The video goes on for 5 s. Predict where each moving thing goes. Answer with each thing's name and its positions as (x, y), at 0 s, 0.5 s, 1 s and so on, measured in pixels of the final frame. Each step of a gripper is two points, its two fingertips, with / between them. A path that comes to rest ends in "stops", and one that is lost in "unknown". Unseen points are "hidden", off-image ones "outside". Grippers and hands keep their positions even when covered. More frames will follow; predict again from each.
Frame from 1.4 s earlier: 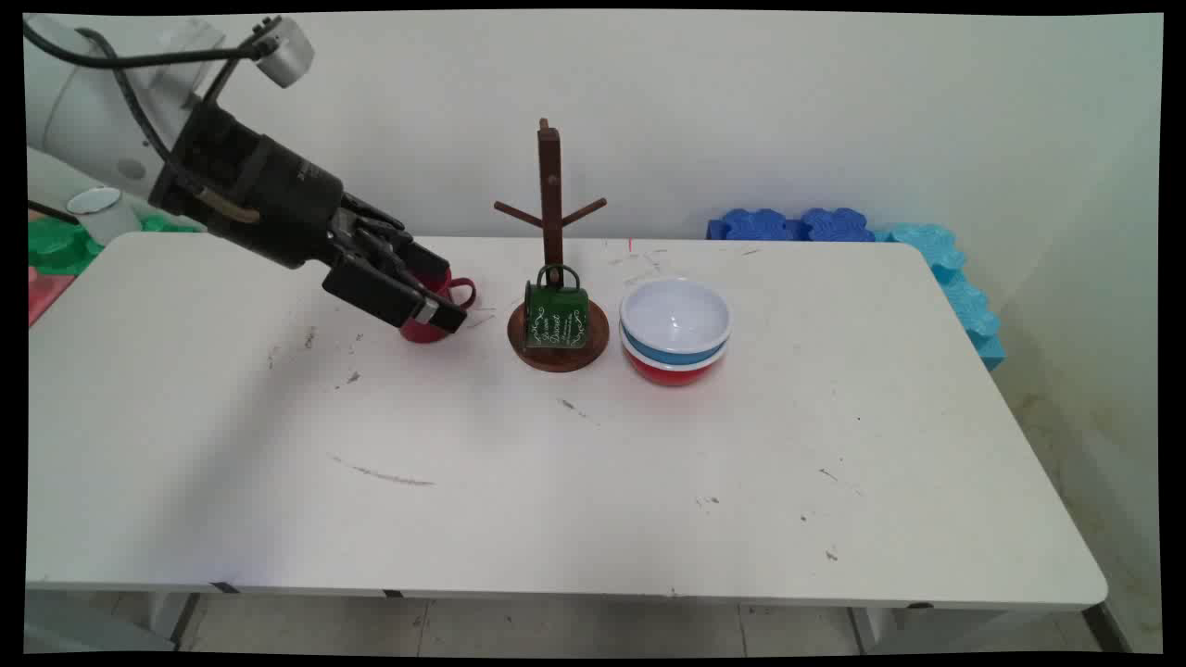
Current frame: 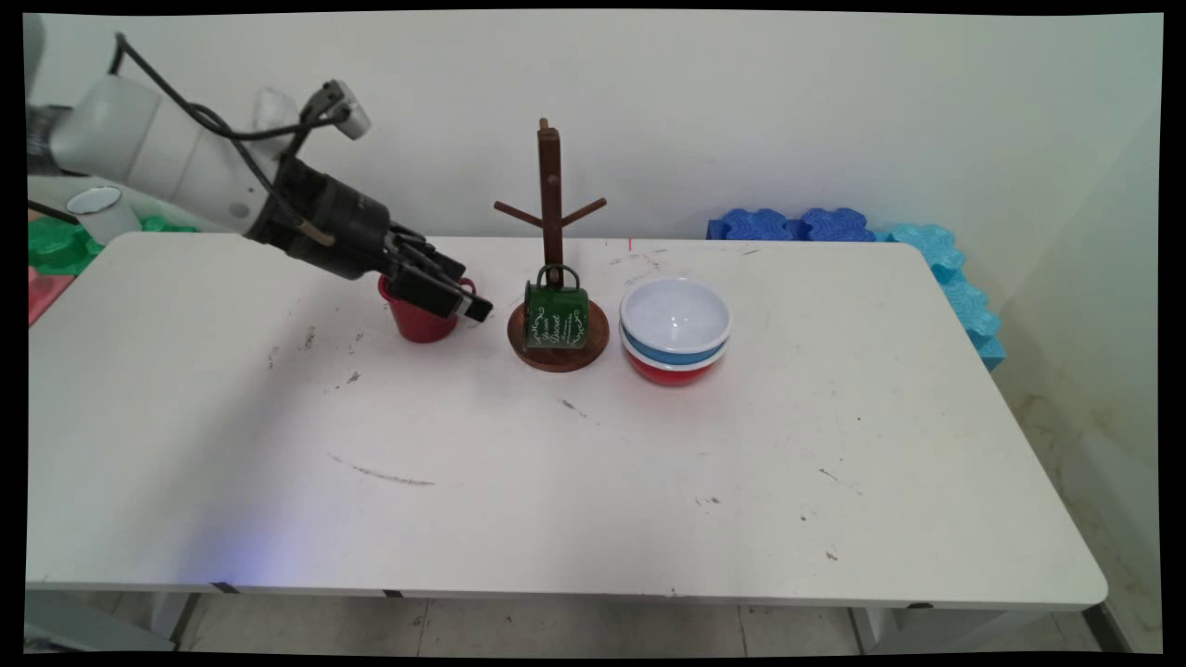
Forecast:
black robot gripper: (487, 313)/(461, 271) (506, 324)/(478, 284) (529, 332)/(501, 294) (547, 338)/(521, 304) (563, 342)/(537, 310) (566, 342)/(545, 316) (565, 341)/(551, 322) (564, 339)/(557, 329) (565, 340)/(559, 331) stops

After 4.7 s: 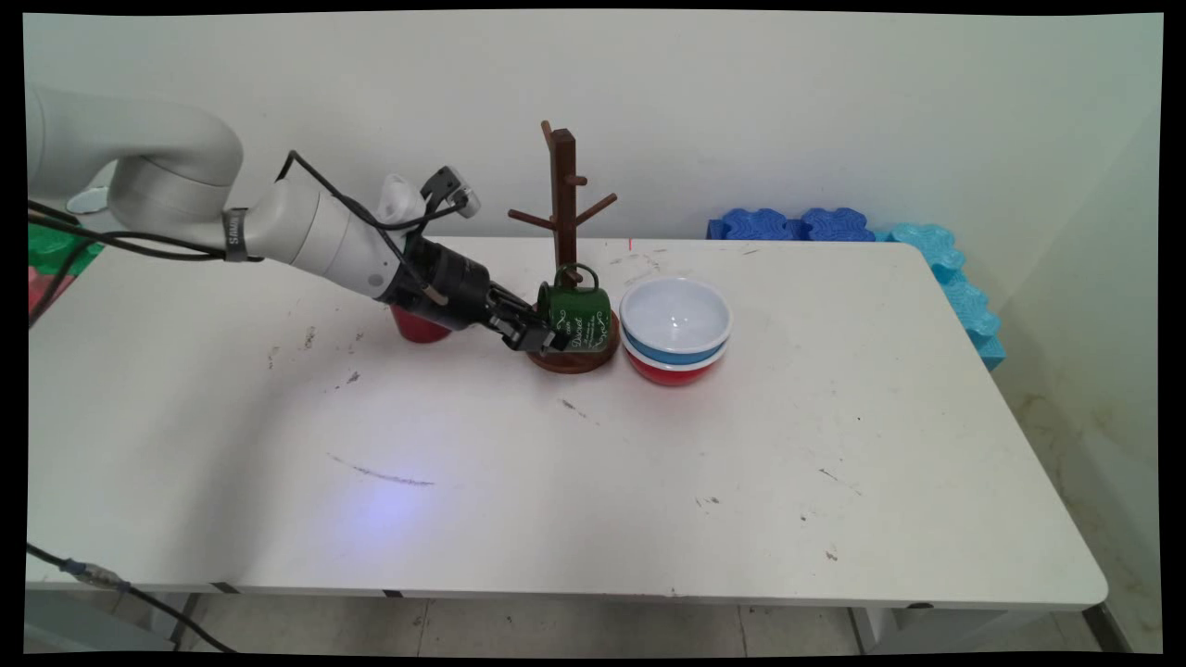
green mug: (574, 315) (573, 321) (569, 326) (545, 325) (521, 324) (486, 328) (450, 332) (420, 340) (401, 351) (389, 359) (382, 364)
black robot gripper: (567, 343)/(561, 333) (564, 350)/(559, 340) (558, 356)/(554, 346) (528, 356)/(527, 345) (498, 356)/(500, 345) (463, 358)/(466, 346) (428, 359)/(432, 348) (396, 367)/(400, 356) (377, 376)/(383, 367) (368, 382)/(373, 373) (363, 386)/(368, 377)

